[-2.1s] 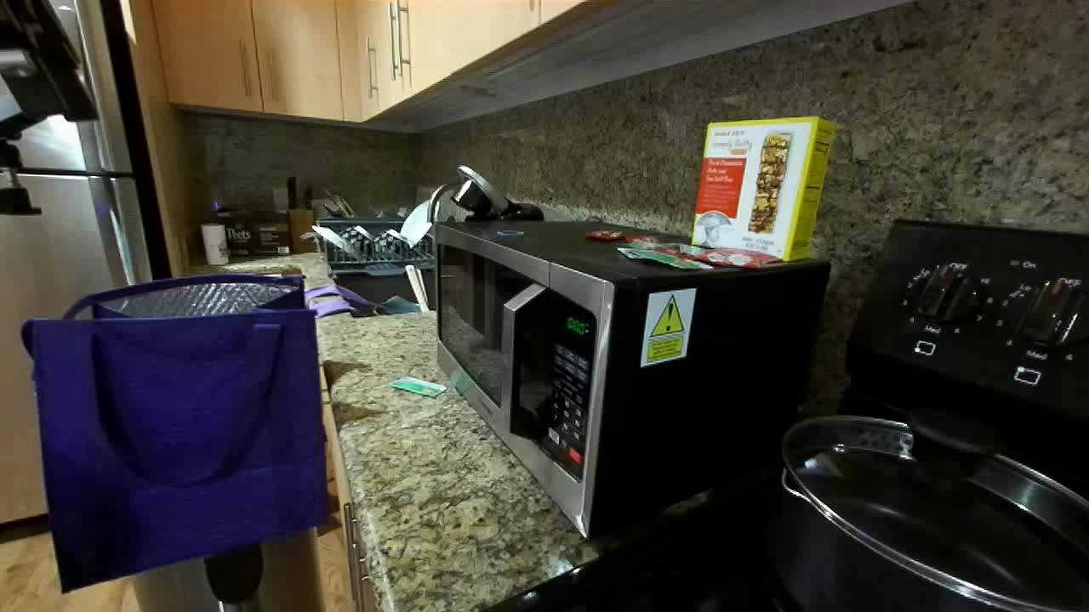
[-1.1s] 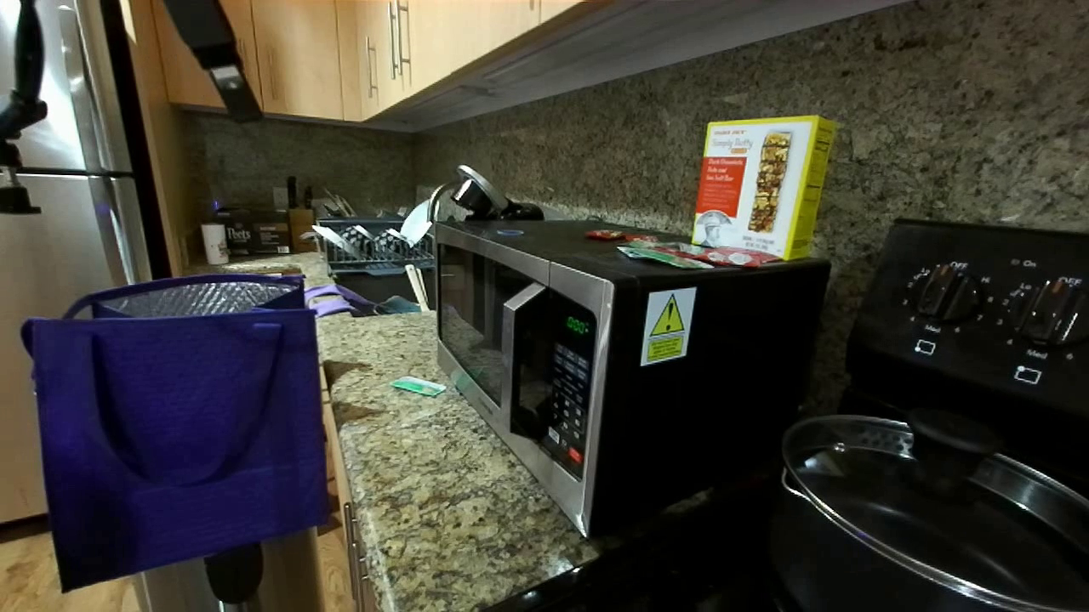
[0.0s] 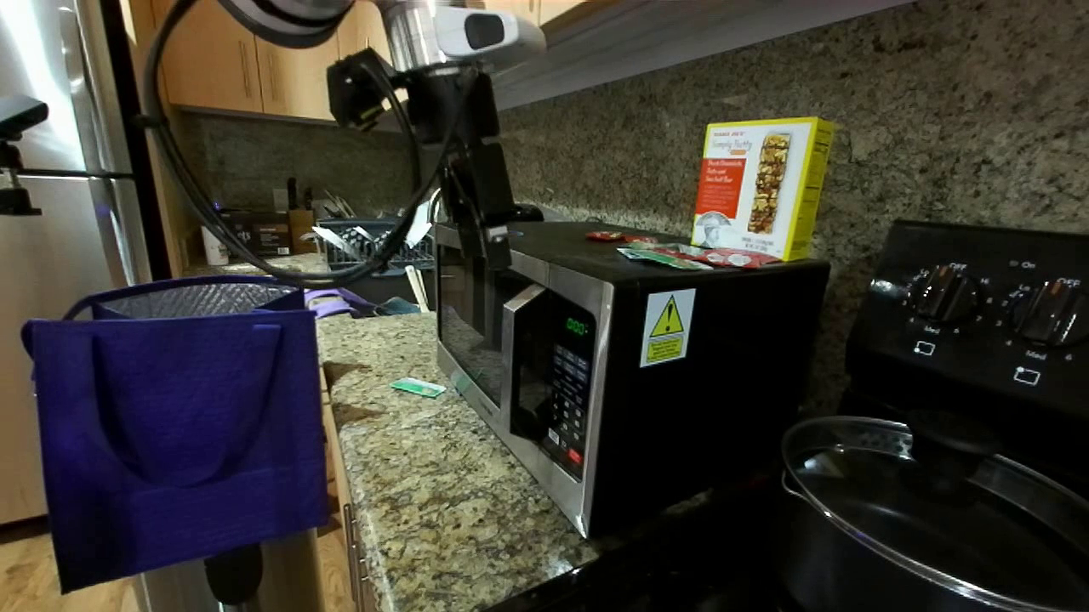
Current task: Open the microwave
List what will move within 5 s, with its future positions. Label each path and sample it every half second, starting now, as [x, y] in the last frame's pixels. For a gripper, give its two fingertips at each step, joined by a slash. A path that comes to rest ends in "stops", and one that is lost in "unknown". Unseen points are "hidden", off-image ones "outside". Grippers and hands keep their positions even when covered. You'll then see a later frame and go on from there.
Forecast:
microwave door: [485, 328] [485, 328] [485, 328] [485, 328] [481, 335] [475, 343] [439, 349] [410, 350] [395, 350] stops
gripper: [500, 266]/[476, 257] [514, 299]/[493, 275] [524, 325]/[499, 297] [537, 318]/[515, 306] [539, 318]/[526, 312] [497, 321]/[488, 314] [426, 322]/[423, 315] [297, 174]/[280, 174] [305, 112]/[249, 104] [383, 167]/[318, 151] [428, 226]/[366, 212]

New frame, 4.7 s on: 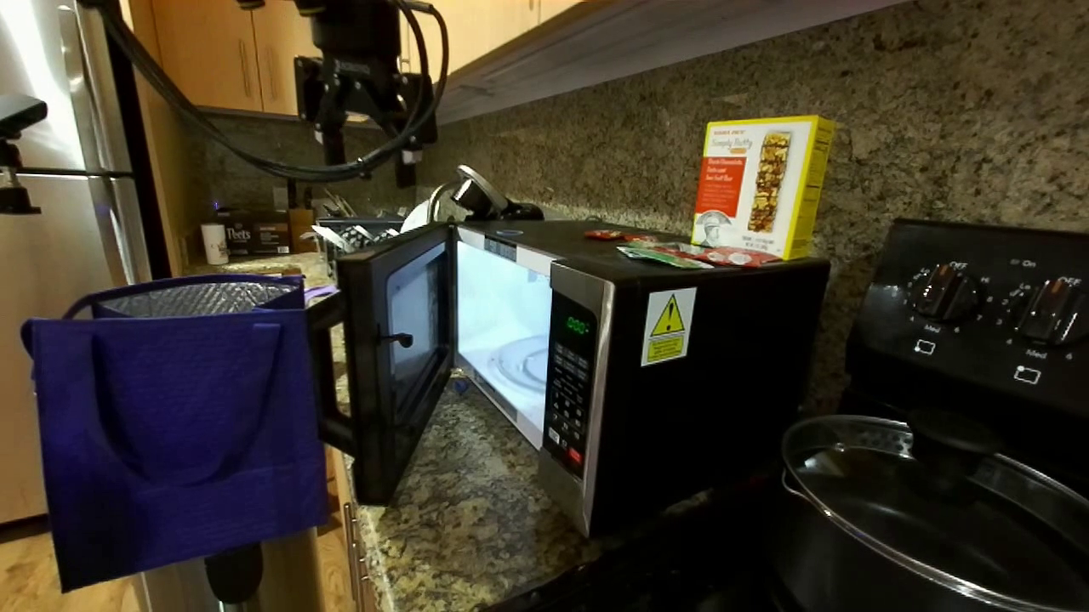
microwave door: [395, 350] [395, 350] [395, 350] [378, 348] [358, 346] [347, 345] [343, 344] [311, 334] [308, 326] stops
gripper: [404, 188]/[340, 172] [434, 240]/[372, 228] [416, 255]/[355, 242] [377, 251]/[317, 232] [318, 228]/[261, 197] [329, 235]/[275, 203] [315, 268]/[267, 235] [257, 250]/[212, 207] [271, 236]/[224, 195] [338, 214]/[296, 190] [294, 203]/[272, 195]

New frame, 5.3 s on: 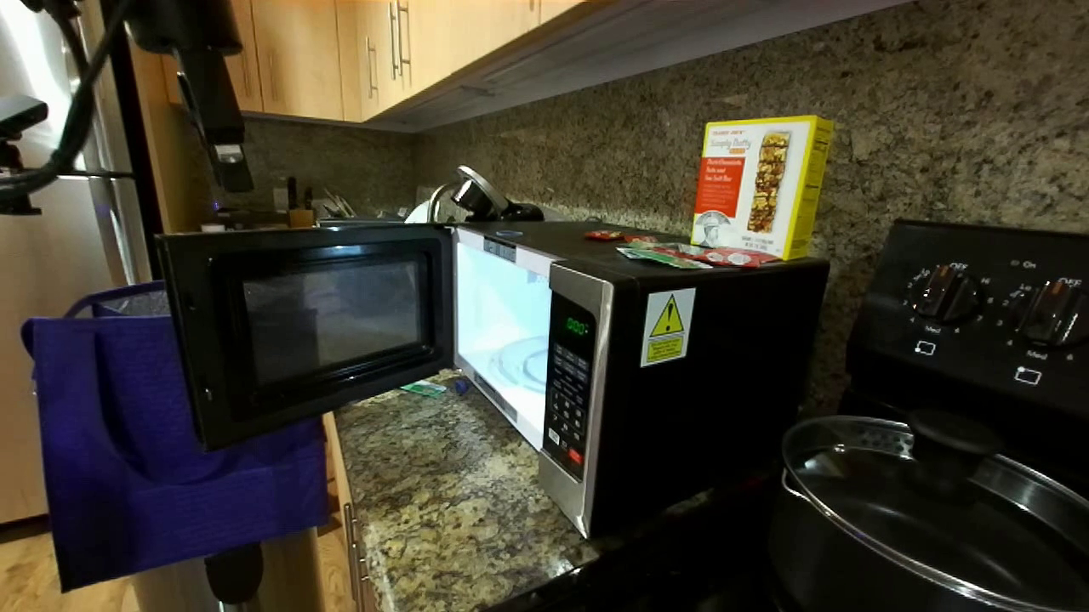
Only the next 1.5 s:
gripper: [240, 192]/[233, 187] [203, 195]/[217, 187] [194, 213]/[209, 199] [173, 219]/[190, 210]

